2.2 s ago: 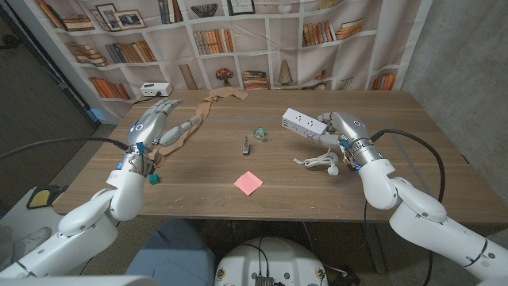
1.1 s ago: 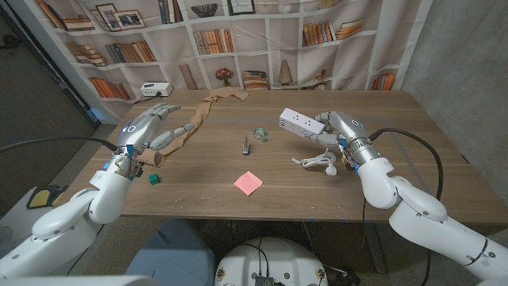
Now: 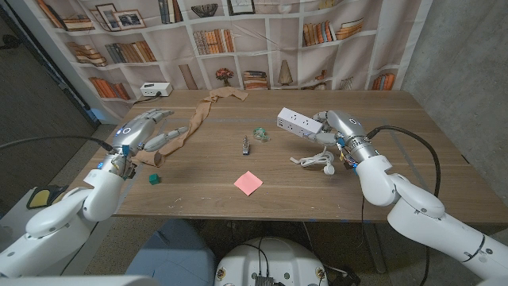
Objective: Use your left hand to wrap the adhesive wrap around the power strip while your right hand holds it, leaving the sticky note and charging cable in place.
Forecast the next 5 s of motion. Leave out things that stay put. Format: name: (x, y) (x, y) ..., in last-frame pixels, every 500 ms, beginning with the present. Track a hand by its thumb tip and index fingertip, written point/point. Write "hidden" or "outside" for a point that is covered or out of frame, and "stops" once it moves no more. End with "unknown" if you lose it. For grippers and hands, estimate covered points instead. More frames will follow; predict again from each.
left robot hand: (187, 129)/(174, 112) (187, 130)/(172, 114) (187, 132)/(170, 116) (186, 136)/(168, 118) (183, 141)/(166, 121) (183, 141)/(166, 122) (183, 139)/(165, 120) (183, 138)/(162, 120) (182, 138)/(160, 121) (180, 141)/(161, 124) (179, 145)/(163, 127)

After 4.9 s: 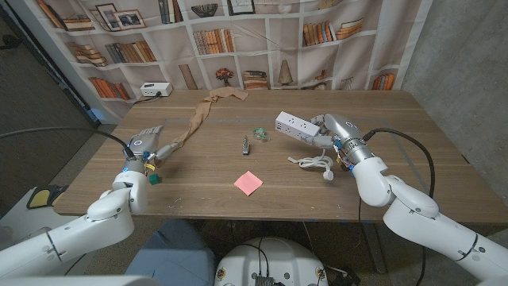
left robot hand: (179, 144)/(163, 126) (178, 149)/(164, 131) (174, 156)/(164, 135) (170, 161)/(164, 138) (167, 163)/(163, 142) (165, 165)/(162, 146) (163, 166)/(160, 149) stops

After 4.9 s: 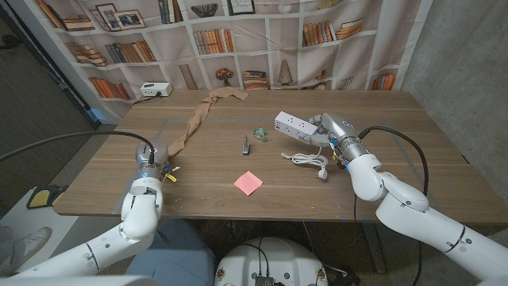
white power strip with cord: (297, 128) (297, 128) (296, 127) (296, 126) (296, 126) (297, 126) (296, 125) (295, 124) (293, 122) (290, 121) (286, 121)
tan adhesive wrap roll: (192, 125) (193, 123) (194, 122) (195, 120) (197, 119) (198, 116) (200, 114) (202, 111) (204, 109) (206, 106) (209, 103)
left robot hand: (162, 163)/(160, 150) (165, 158)/(164, 145) (168, 153)/(168, 141) (172, 148)/(172, 136) (177, 143)/(176, 131) (182, 137)/(181, 125) (185, 130)/(185, 119) (189, 123)/(189, 113) (192, 116)/(192, 107) (196, 110)/(196, 101) (201, 105)/(201, 96)
right robot hand: (303, 138)/(310, 122) (303, 137)/(310, 121) (303, 137)/(309, 120) (303, 136)/(309, 119) (302, 136)/(309, 119) (304, 136)/(310, 119) (304, 136)/(310, 119) (303, 135)/(309, 118) (302, 134)/(307, 116) (300, 133)/(304, 114) (297, 133)/(300, 115)

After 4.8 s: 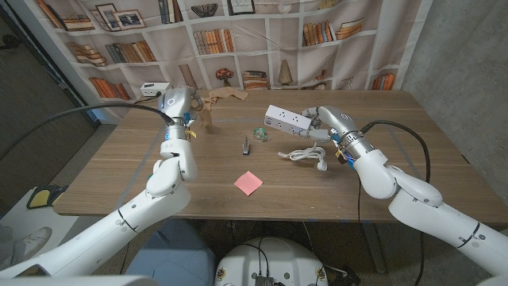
white power strip with cord: (288, 121) (284, 122) (280, 124) (276, 124) (272, 125) (268, 125) (264, 127) (262, 129) (259, 131) (256, 133) (254, 134)
tan adhesive wrap roll: (207, 104) (211, 101) (215, 98) (220, 96) (226, 93) (232, 92) (238, 92) (245, 92) (251, 93) (257, 93) (262, 94)
left robot hand: (198, 107)/(198, 98) (204, 102)/(204, 93) (210, 97)/(212, 89) (217, 92)/(219, 84) (224, 86)/(226, 78) (230, 82)/(233, 75) (237, 79)/(239, 72) (245, 78)/(248, 71) (251, 78)/(255, 71) (257, 79)/(262, 71) (260, 78)/(268, 72)
right robot hand: (298, 133)/(302, 114) (295, 134)/(298, 115) (291, 135)/(293, 116) (288, 136)/(289, 116) (284, 136)/(285, 116) (281, 137)/(281, 116) (278, 138)/(277, 117) (276, 139)/(274, 119) (274, 141)/(272, 120) (271, 143)/(269, 122) (269, 144)/(267, 122)

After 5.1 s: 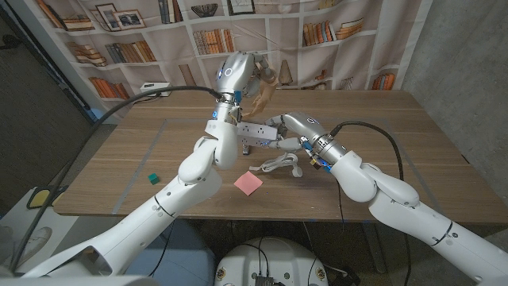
white power strip with cord: (253, 134) (252, 134) (252, 134) (254, 132) (255, 128) (257, 125) (257, 122) (258, 120) (260, 118) (262, 117) (264, 115)
tan adhesive wrap roll: (264, 95) (267, 94) (269, 92) (270, 91) (271, 89) (272, 86) (274, 84) stops
left robot hand: (261, 78)/(269, 72) (263, 79)/(272, 72) (265, 79)/(274, 72) (265, 79)/(275, 73) (265, 79)/(276, 74) (264, 80)/(278, 75) (265, 80)/(279, 76) (265, 80)/(278, 76) (265, 81)/(277, 76) stops
right robot hand: (268, 144)/(266, 122) (267, 143)/(265, 122) (267, 142)/(264, 122) (269, 140)/(266, 120) (270, 137)/(268, 117) (271, 133)/(270, 114) (271, 131)/(271, 112) (273, 129)/(272, 110) (274, 127)/(274, 108) (276, 125)/(276, 106) (277, 124)/(278, 105)

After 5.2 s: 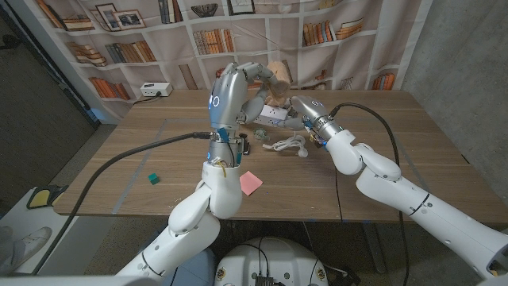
white power strip with cord: (265, 114) (269, 106) (273, 101) (278, 94) (282, 89) (285, 85) (288, 82) (290, 79) stops
tan adhesive wrap roll: (277, 83) (276, 90) (273, 97) (270, 102) (270, 104) (269, 106) (268, 108) (267, 110) (266, 111) stops
left robot hand: (265, 88)/(276, 81) (264, 98)/(275, 89) (263, 105)/(272, 96) (261, 113)/(270, 105) (259, 121)/(267, 113) (258, 129)/(264, 120) (256, 137)/(262, 128) (251, 142)/(256, 134) (244, 147)/(249, 138) (237, 151)/(242, 143) (233, 151)/(237, 143)
right robot hand: (278, 123)/(279, 104) (279, 117)/(283, 98) (283, 111)/(287, 92) (287, 105)/(292, 86) (291, 100)/(296, 82) (294, 97)/(300, 79) (297, 94)/(303, 76) (299, 92)/(305, 74) stops

